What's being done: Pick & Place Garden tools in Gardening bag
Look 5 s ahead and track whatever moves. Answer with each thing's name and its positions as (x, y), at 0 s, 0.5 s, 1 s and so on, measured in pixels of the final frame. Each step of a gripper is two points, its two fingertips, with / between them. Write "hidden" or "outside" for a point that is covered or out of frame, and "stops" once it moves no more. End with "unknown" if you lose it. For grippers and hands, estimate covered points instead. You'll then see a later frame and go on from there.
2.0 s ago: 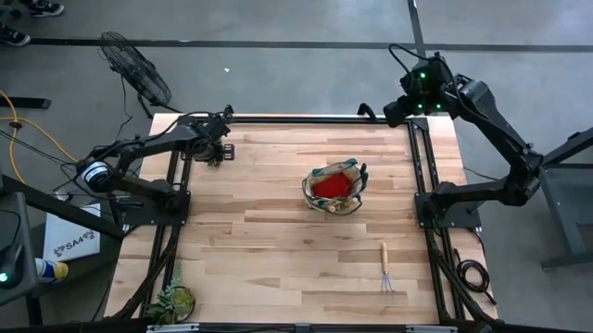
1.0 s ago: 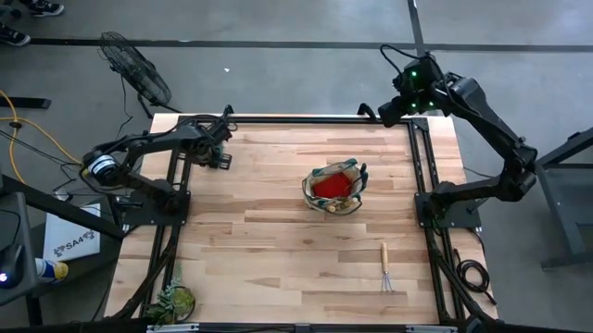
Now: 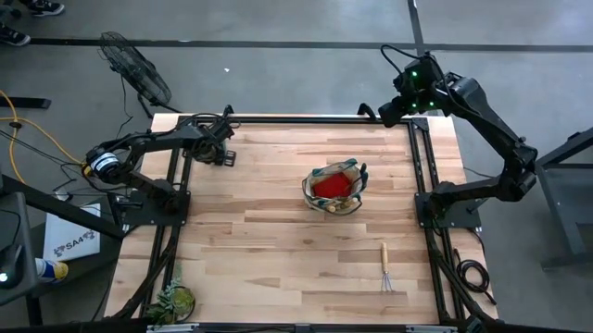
green pruning shears: hidden hidden hidden (246, 135) (273, 92) (265, 68) (275, 69) (294, 138) (332, 145) (341, 142) (341, 142)
robot's left gripper: (210, 158)/(216, 159) (215, 159)/(216, 159) (222, 169)/(223, 169) (237, 154)/(238, 154) (261, 115)/(262, 115) (258, 95)/(259, 96) (264, 98)/(264, 98) (266, 101)/(266, 101) (265, 106)/(265, 106) (265, 115)/(265, 115) (258, 119)/(258, 119)
robot's right gripper: (388, 107)/(388, 107) (389, 108)/(389, 108) (387, 109)/(387, 109) (363, 123)/(363, 123) (335, 139)/(335, 139) (306, 124)/(306, 124) (303, 108)/(303, 106) (295, 115)/(299, 103) (303, 122)/(308, 111) (343, 110)/(352, 104) (363, 106)/(371, 100)

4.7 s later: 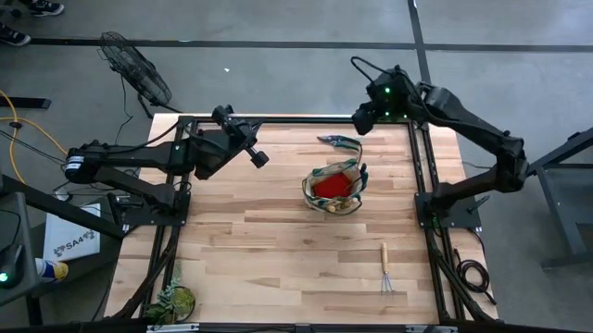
robot's left gripper: (263, 118)/(263, 118) (255, 117)/(255, 117) (255, 109)/(255, 109) (264, 107)/(264, 107) (258, 98)/(258, 98) stops
robot's right gripper: (356, 112)/(364, 106) (361, 107)/(369, 102) (363, 119)/(369, 114) (364, 134)/(371, 131) (357, 148)/(366, 147) (352, 156)/(361, 157) (353, 157)/(361, 158) (355, 159)/(364, 159) (359, 162)/(364, 162) (363, 162)/(363, 162) (361, 151)/(361, 151)

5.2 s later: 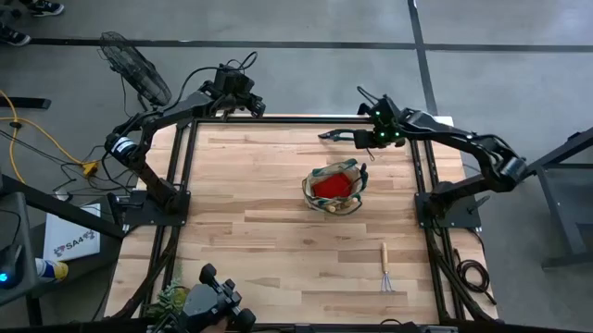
green pruning shears: (342, 135) (348, 137) (354, 138) (360, 140) (359, 132) (356, 130) (340, 131) (322, 134) (304, 136) stops
robot's left gripper: (261, 98)/(261, 98) (271, 101)/(271, 101) (273, 98)/(273, 98) (276, 98)/(276, 98) (292, 104)/(292, 104) (302, 113)/(302, 117) (304, 102)/(306, 114) (300, 96)/(301, 109) (300, 109)/(299, 122) (302, 113)/(301, 125) (310, 117)/(309, 130)
robot's right gripper: (363, 145)/(363, 145) (365, 139)/(365, 139) (363, 139)/(363, 139) (364, 131)/(364, 131) (367, 116)/(367, 116) (367, 109)/(368, 108) (355, 112)/(355, 112) (329, 111)/(329, 111) (310, 115)/(310, 115) stops

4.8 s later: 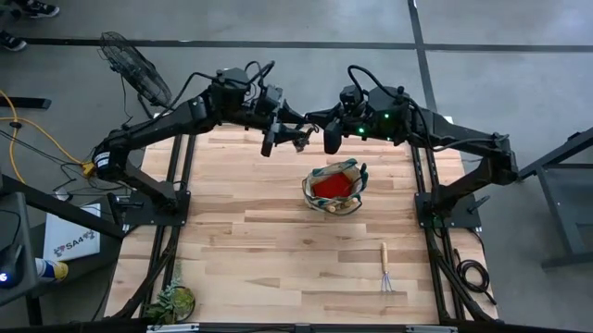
green pruning shears: (301, 139) (303, 142) (304, 142) (305, 140) (306, 139) (305, 141) (306, 147) (301, 161) (288, 179) (277, 192) (278, 195)
robot's left gripper: (308, 121)/(307, 133) (311, 117)/(311, 129) (311, 116)/(311, 125) (312, 118)/(313, 124) (312, 121)/(312, 121) (312, 123)/(312, 123) (311, 127)/(311, 127) (306, 143)/(306, 143) (288, 170)/(288, 170) (274, 182)/(274, 182) (271, 189)/(271, 189)
robot's right gripper: (309, 116)/(309, 116) (310, 118)/(310, 118) (309, 119)/(309, 119) (309, 121)/(309, 121) (309, 122)/(309, 122) (309, 124)/(309, 124) (311, 129)/(311, 128) (319, 139)/(323, 130) (330, 138)/(334, 129) stops

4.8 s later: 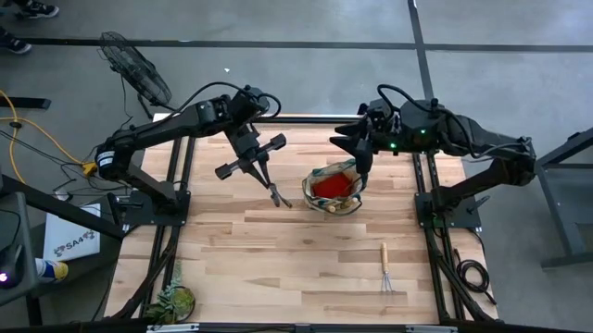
green pruning shears: (275, 195) (283, 195) (293, 195) (301, 194) (304, 190) (306, 186) stops
robot's left gripper: (270, 187)/(270, 187) (276, 189)/(276, 189) (289, 189)/(289, 189) (299, 185)/(299, 185) (302, 181)/(302, 181) (305, 175)/(305, 175) (307, 174)/(307, 174) (311, 170)/(311, 170) (311, 168)/(311, 168) (313, 170)/(313, 170) (306, 178)/(306, 178)

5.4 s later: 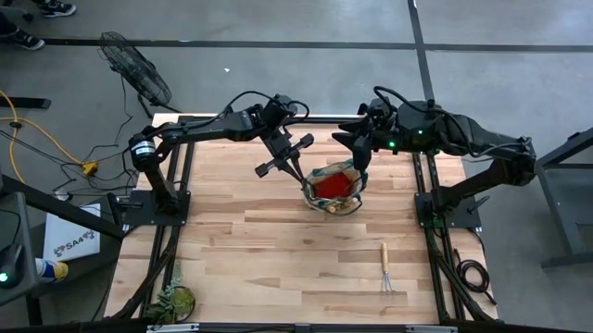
robot's left gripper: (303, 181)/(303, 181) (302, 180)/(302, 180) (310, 173)/(310, 173) (314, 170)/(314, 170) (311, 172)/(311, 172) (304, 178)/(304, 178) (306, 175)/(306, 175) (309, 168)/(309, 168) (311, 176)/(311, 176) (310, 175)/(310, 175) (313, 171)/(311, 174)

